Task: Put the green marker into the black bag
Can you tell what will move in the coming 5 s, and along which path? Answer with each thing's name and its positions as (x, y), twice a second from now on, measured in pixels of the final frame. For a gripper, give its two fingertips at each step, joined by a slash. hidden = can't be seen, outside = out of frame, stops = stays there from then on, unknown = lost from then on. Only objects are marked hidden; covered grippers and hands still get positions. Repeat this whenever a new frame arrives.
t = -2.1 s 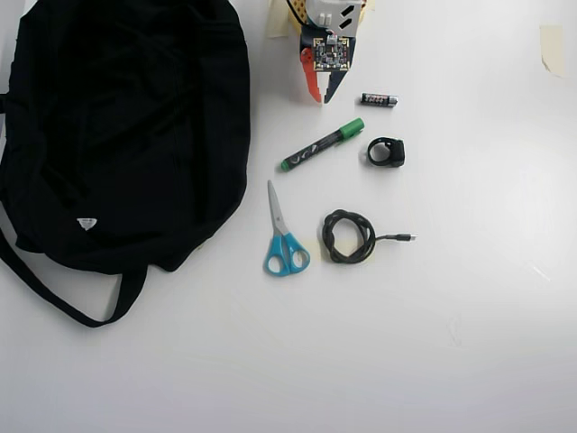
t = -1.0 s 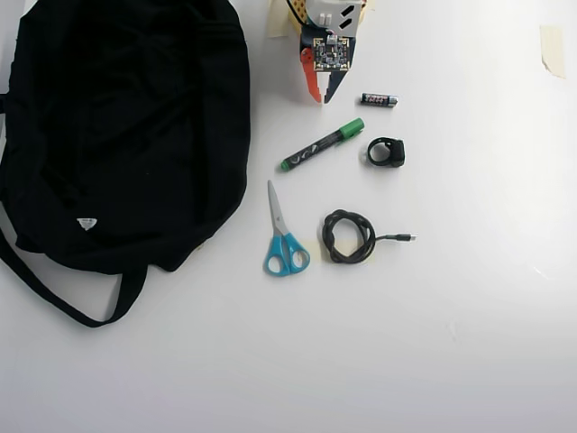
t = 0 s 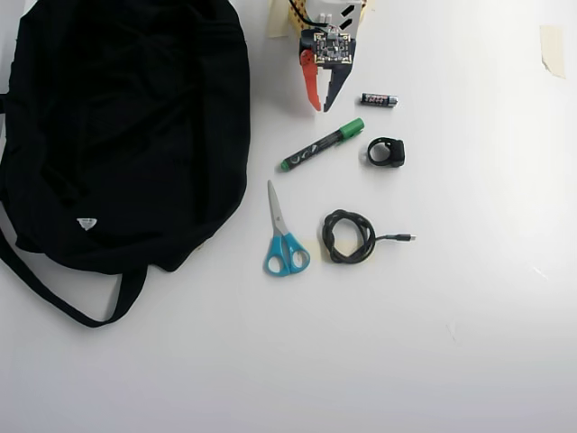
gripper: (330, 116)/(330, 117) (346, 145)/(346, 145) (359, 173)/(359, 173) (370, 205)/(370, 205) (365, 229)/(365, 229) (363, 229)/(363, 229) (361, 192)/(361, 192) (371, 139)/(371, 139) (371, 123)/(371, 123) (371, 123)/(371, 123) (368, 119)/(368, 119)

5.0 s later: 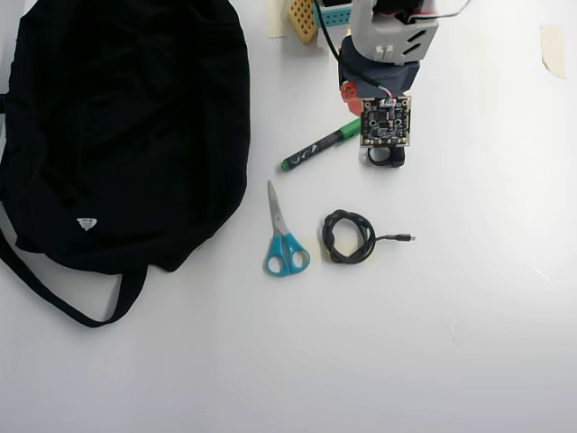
gripper: (368, 119)/(368, 119) (377, 113)/(377, 113) (374, 112)/(374, 112) (370, 120)/(370, 120) (361, 124)/(355, 125) (357, 139)/(333, 142) (353, 148)/(329, 150) (346, 155)/(322, 157) (341, 160)/(318, 162) stops

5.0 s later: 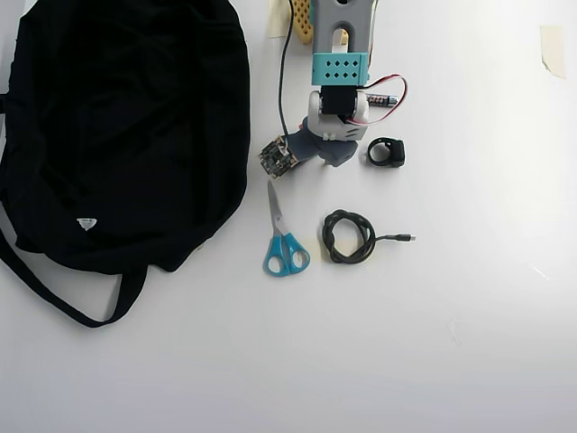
green marker: (323, 145) (323, 145) (327, 153) (328, 154) (330, 152) (332, 143) (330, 116) (272, 93) (176, 68) (118, 62) (125, 85)
gripper: (340, 161)/(318, 163) (340, 161)/(319, 163) (340, 161)/(335, 161) (341, 162)/(335, 162) (342, 156)/(336, 157) (344, 154)/(338, 155) (345, 128)/(338, 131) (291, 121)/(284, 123) (174, 81)/(167, 77) (150, 110)/(134, 99) (303, 114)/(303, 114)

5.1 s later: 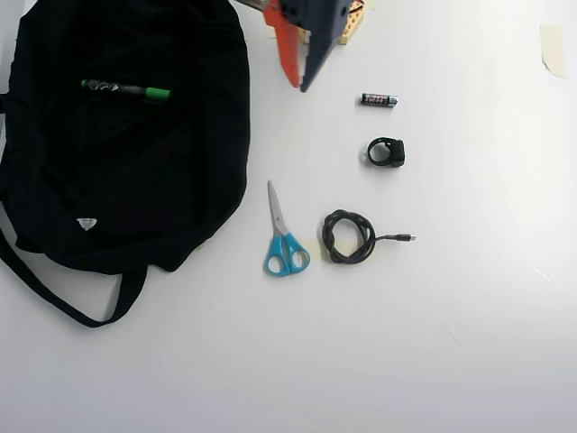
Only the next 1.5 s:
gripper: (317, 111)/(316, 111) (334, 111)/(334, 111) (332, 105)/(332, 105) (332, 104)/(332, 104)

